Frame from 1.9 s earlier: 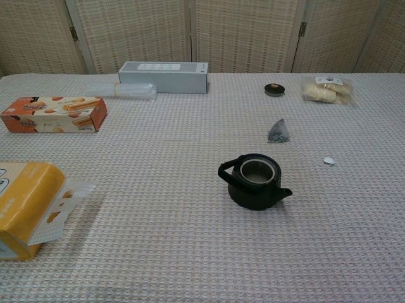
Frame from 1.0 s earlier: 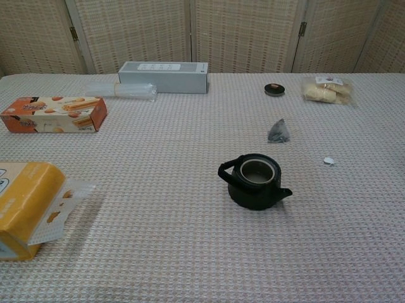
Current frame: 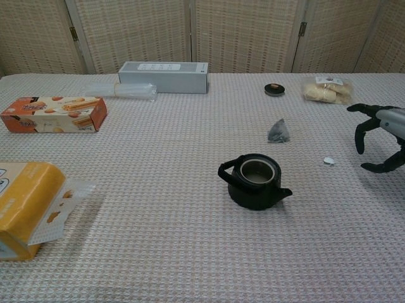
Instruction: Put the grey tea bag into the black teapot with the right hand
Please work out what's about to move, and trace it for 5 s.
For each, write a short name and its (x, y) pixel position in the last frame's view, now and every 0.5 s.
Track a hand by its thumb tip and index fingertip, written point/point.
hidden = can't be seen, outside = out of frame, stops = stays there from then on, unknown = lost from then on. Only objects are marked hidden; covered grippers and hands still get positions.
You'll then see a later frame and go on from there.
grey tea bag: (278, 132) (278, 132) (278, 132) (278, 132) (278, 132) (278, 132) (278, 132) (278, 132) (311, 150) (268, 118) (283, 144)
five-fingered robot hand: (361, 165)/(361, 153) (342, 160)/(341, 150) (337, 160)/(335, 153) (328, 163)/(326, 157) (327, 167)/(323, 160) (329, 165)/(327, 160) (333, 155)/(332, 155) (331, 133)/(329, 134) (320, 72)/(318, 72) (303, 33)/(300, 33) (278, 37)/(276, 38)

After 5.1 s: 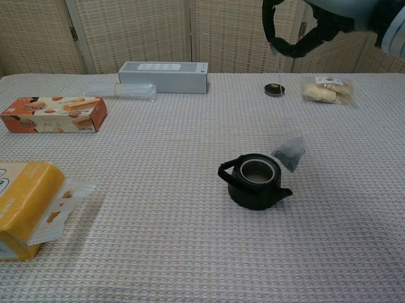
grey tea bag: (290, 153) (246, 143) (238, 147) (232, 146) (257, 170) (259, 172) (259, 172) (259, 172) (259, 172) (259, 173) (257, 176)
five-fingered robot hand: (273, 40)/(271, 40) (257, 55)/(254, 55) (251, 52)/(248, 53) (257, 60)/(254, 61) (266, 76)/(264, 76) (283, 104)/(281, 104) (309, 123)/(267, 81) (310, 121)/(267, 114) (298, 127)/(262, 147) (289, 141)/(261, 166) (278, 151)/(255, 174)

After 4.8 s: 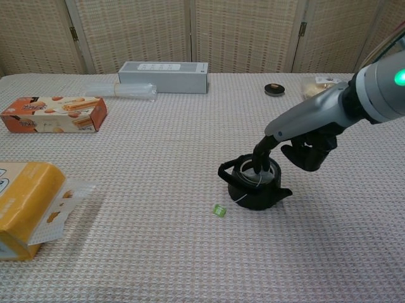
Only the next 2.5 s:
five-fingered robot hand: (282, 148)/(257, 172) (273, 157)/(252, 176) (275, 150)/(251, 166) (316, 116)/(274, 111) outside outside

